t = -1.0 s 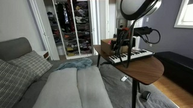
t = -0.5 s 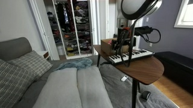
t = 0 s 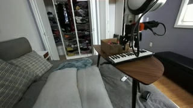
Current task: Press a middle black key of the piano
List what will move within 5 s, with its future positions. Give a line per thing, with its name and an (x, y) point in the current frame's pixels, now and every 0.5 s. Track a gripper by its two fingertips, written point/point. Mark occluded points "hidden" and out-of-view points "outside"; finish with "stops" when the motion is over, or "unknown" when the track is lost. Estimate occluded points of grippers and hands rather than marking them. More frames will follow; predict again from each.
gripper: (135, 47)/(124, 50) (134, 48)/(129, 50) (132, 51)/(132, 51) (132, 51)/(132, 51) (132, 52)/(132, 52) (132, 52)/(132, 52) (132, 53)/(132, 53) (132, 53)/(132, 53) (132, 53)/(132, 53) (132, 50)/(132, 50) (137, 45)/(132, 46)

